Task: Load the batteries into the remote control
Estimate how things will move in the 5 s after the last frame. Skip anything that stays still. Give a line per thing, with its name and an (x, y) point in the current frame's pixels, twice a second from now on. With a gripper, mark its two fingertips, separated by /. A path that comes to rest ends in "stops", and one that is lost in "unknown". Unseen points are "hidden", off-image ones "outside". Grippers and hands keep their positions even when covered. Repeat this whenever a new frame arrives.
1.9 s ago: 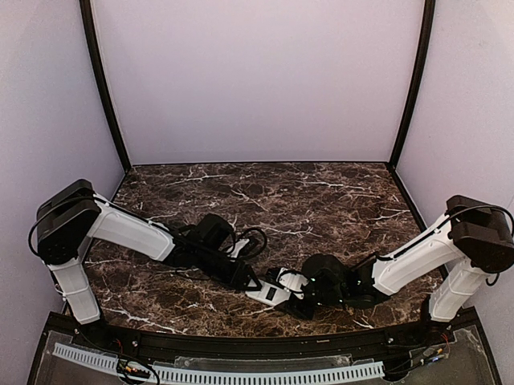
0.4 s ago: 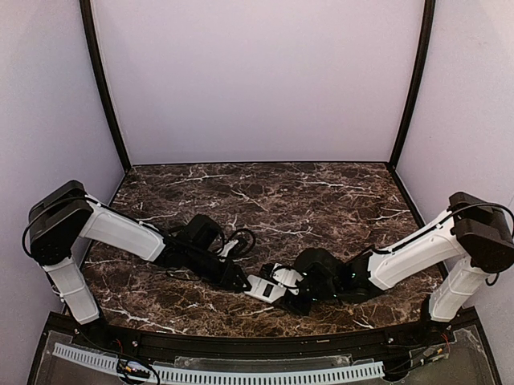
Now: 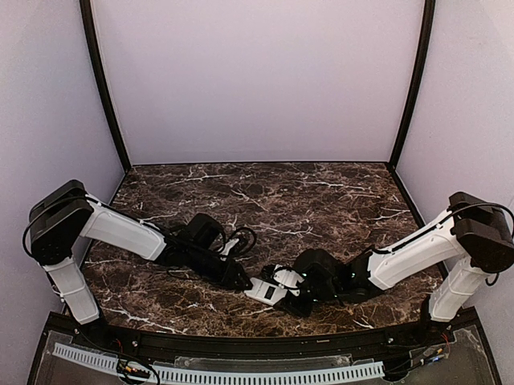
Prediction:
robot's left gripper: (242, 286)/(251, 287) (249, 287)/(255, 287) (251, 288)/(256, 288) (252, 288)/(257, 288) (252, 289)/(257, 289) (253, 289)/(258, 288) (254, 288)/(259, 288) (253, 288)/(258, 288) (251, 290)/(255, 289) stops

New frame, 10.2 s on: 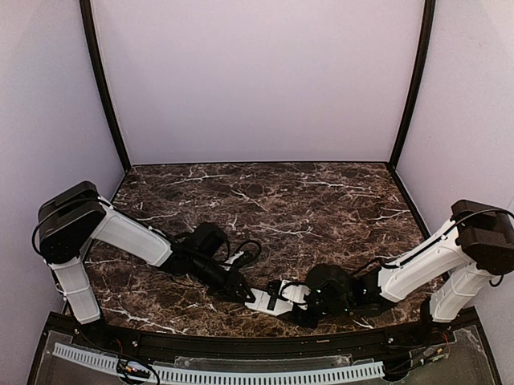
robot's left gripper: (249, 303)/(254, 302) (249, 303)/(255, 302) (249, 303)/(255, 302) (250, 302)/(258, 301) (253, 300)/(264, 299) (236, 288)/(249, 286) (230, 286)/(240, 285) (236, 290)/(246, 290) (243, 291)/(252, 291) stops
robot's right gripper: (278, 315)/(283, 297) (278, 315)/(283, 297) (278, 315)/(283, 297) (276, 313)/(281, 295) (271, 307)/(277, 289) (272, 308)/(278, 290) (272, 309)/(278, 292) stops

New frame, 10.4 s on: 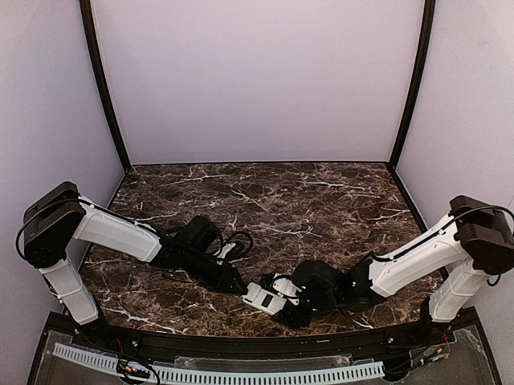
robot's left gripper: (237, 291)/(246, 291) (239, 288)/(248, 288) (239, 281)/(247, 281) (245, 285)/(250, 285) (246, 288)/(250, 288) (245, 290)/(249, 290) (246, 291)/(250, 290) (246, 291)/(252, 291) (243, 294)/(251, 294) (242, 295)/(249, 296) (242, 297)/(246, 297)

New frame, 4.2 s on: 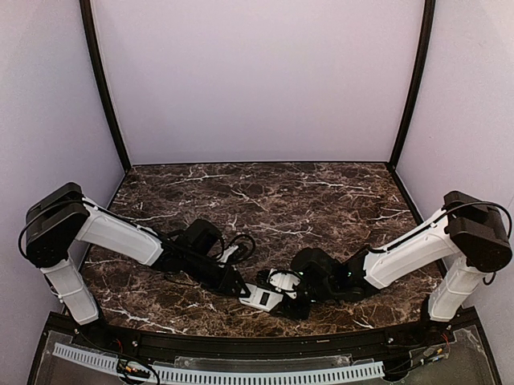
robot's left gripper: (242, 295)/(249, 295) (242, 296)/(248, 297) (242, 297)/(245, 297) (242, 297)/(245, 297) (243, 300)/(245, 299) (243, 302)/(245, 302) (244, 303)/(246, 303) (244, 304)/(246, 304) (244, 305)/(246, 304) (245, 308)/(246, 307) (245, 309)/(246, 309)
robot's right gripper: (272, 311)/(277, 294) (272, 311)/(277, 294) (272, 311)/(277, 294) (272, 311)/(277, 294) (274, 312)/(279, 295) (275, 314)/(279, 296) (277, 315)/(280, 296) (277, 315)/(281, 297) stops

